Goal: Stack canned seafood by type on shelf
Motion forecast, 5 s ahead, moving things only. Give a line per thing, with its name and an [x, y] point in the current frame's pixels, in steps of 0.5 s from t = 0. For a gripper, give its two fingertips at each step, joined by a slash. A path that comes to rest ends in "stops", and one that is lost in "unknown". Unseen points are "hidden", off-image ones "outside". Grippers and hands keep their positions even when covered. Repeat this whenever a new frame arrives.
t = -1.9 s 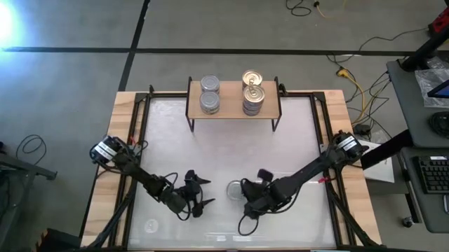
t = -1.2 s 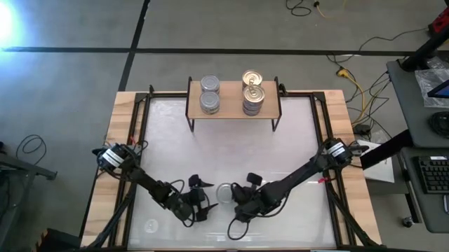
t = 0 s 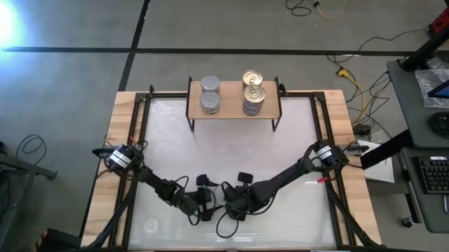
silver can: [222, 194] [222, 194] [220, 193] [205, 158] [197, 115] [205, 94] [207, 96] stops
robot's left gripper: [222, 186]/[224, 205] [223, 186]/[226, 205] [221, 186]/[224, 203] [207, 153]/[206, 172] [200, 111]/[196, 130] [206, 88]/[202, 104] [210, 90]/[203, 105] stops
robot's right gripper: [232, 194]/[232, 194] [232, 195]/[232, 194] [237, 190]/[237, 190] [227, 158]/[227, 158] [208, 123]/[208, 123] [208, 97]/[208, 97] [204, 92]/[204, 92] [204, 92]/[204, 91] [205, 95]/[205, 95] stops

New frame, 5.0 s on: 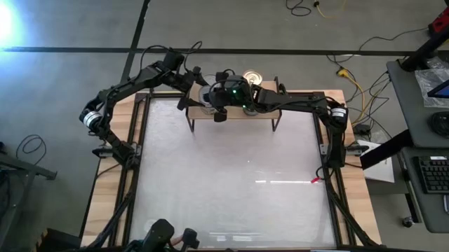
robot's left gripper: [212, 89]/[205, 106] [212, 90]/[207, 107] [212, 89]/[207, 105] [211, 88]/[206, 105] [209, 88]/[205, 104] [203, 86]/[199, 103] [198, 100]/[195, 121] [195, 121]/[193, 143] [194, 137]/[194, 158] [193, 135]/[194, 155] [187, 132]/[189, 151]
robot's right gripper: [205, 95]/[205, 95] [206, 97]/[206, 97] [208, 98]/[208, 98] [208, 99]/[208, 99] [209, 100]/[209, 100] [207, 98]/[207, 98] [218, 92]/[218, 92] [222, 116]/[222, 116] [228, 118]/[228, 118] [225, 111]/[225, 111] [217, 110]/[217, 110]

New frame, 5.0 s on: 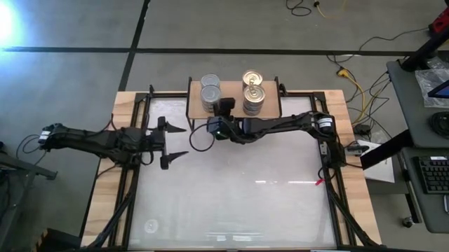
robot's left gripper: [187, 132]/[189, 151] [183, 124]/[186, 144] [181, 117]/[185, 129] [182, 125]/[184, 136] [180, 123]/[183, 134] [173, 124]/[175, 135] [174, 124]/[177, 134] [169, 123]/[172, 133] [170, 125]/[173, 136] [170, 125]/[173, 136] [175, 131]/[177, 141]
robot's right gripper: [217, 110]/[217, 110] [212, 128]/[212, 127] [217, 106]/[217, 106] [218, 106]/[218, 106] [216, 103]/[216, 103] [223, 124]/[223, 124] [246, 120]/[246, 120] [260, 122]/[260, 122] [274, 127]/[274, 127] [279, 125]/[280, 125] [284, 128]/[285, 128]

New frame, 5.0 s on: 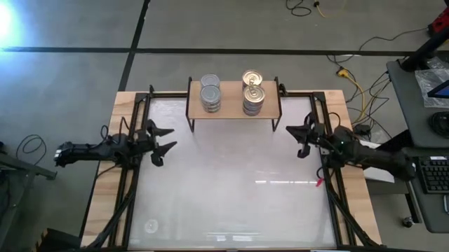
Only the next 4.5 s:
robot's left gripper: [175, 131]/[177, 141] [176, 135]/[178, 146] [177, 136]/[179, 147] [178, 137]/[180, 149] [181, 142]/[181, 154] stops
robot's right gripper: [284, 128]/[285, 128] [284, 140]/[284, 139] [286, 150]/[286, 149] [283, 150]/[283, 149] [283, 145]/[283, 145] stops

